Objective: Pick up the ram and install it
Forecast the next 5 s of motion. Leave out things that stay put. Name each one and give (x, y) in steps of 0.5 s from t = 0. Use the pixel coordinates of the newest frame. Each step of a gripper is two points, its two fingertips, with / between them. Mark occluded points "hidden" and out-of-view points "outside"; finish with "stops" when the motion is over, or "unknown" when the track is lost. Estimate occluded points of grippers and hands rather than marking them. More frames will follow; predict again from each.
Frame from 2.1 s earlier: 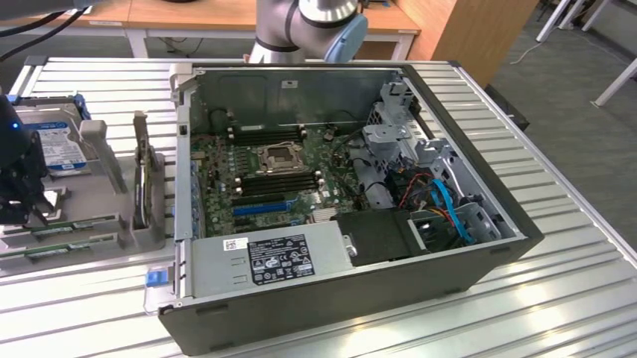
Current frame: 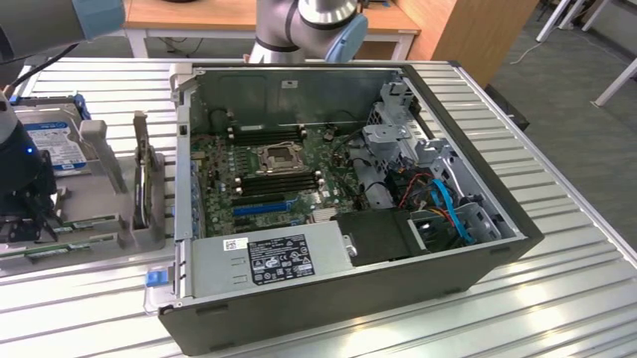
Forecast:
gripper: (53, 226)/(49, 238) (55, 230)/(50, 242) (56, 233)/(52, 245) (58, 235)/(53, 248) (59, 237)/(55, 250) (59, 238)/(55, 250) (60, 238)/(55, 250) (59, 238)/(56, 250) (60, 238)/(56, 250) (65, 237)/(62, 249) (70, 237)/(67, 249)

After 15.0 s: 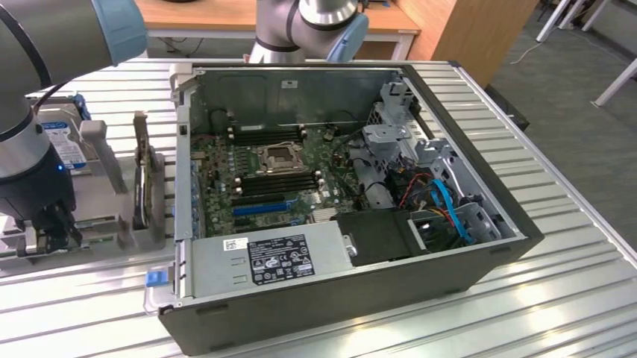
green RAM stick: (57, 248) (55, 245) (53, 242) (51, 239) (50, 236) (46, 233) (43, 229) (41, 225) (39, 222) (38, 217) (36, 212)
gripper: (72, 243)/(72, 244) (70, 240)/(70, 241) (68, 237)/(68, 238) (66, 234)/(66, 235) (62, 229)/(62, 230) (59, 224)/(59, 225) (56, 220)/(56, 221) (53, 217)/(53, 218) (51, 214)/(51, 215) (49, 211)/(48, 212) (46, 207)/(45, 208)

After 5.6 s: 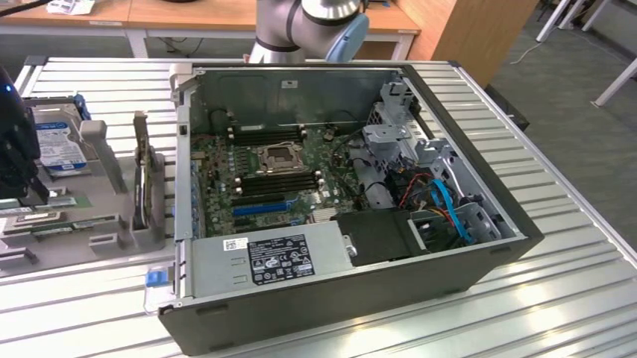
green RAM stick: (34, 207) (32, 202) (31, 196) (29, 191) (28, 186) (26, 181) (26, 176) (25, 170) (23, 164) (22, 159) (20, 154)
gripper: (40, 199)/(40, 200) (35, 193)/(35, 194) (31, 187)/(31, 188) (28, 182)/(27, 183) (24, 178)/(24, 179) (21, 173)/(20, 174) (16, 167)/(16, 168) (12, 161)/(11, 162) (8, 156)/(7, 157) (4, 151)/(4, 152) (0, 146)/(0, 147)

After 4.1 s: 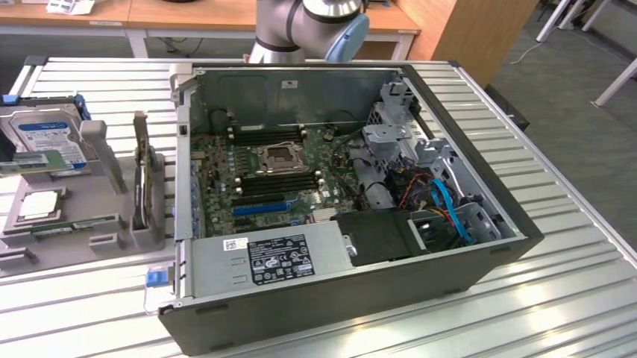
green RAM stick: (23, 163) (21, 158) (20, 153) (19, 147) (17, 141) (15, 135) (13, 128) (11, 121) (10, 115) stops
gripper: (7, 155)/(7, 156) (3, 150)/(3, 151) outside outside outside outside outside outside outside stops

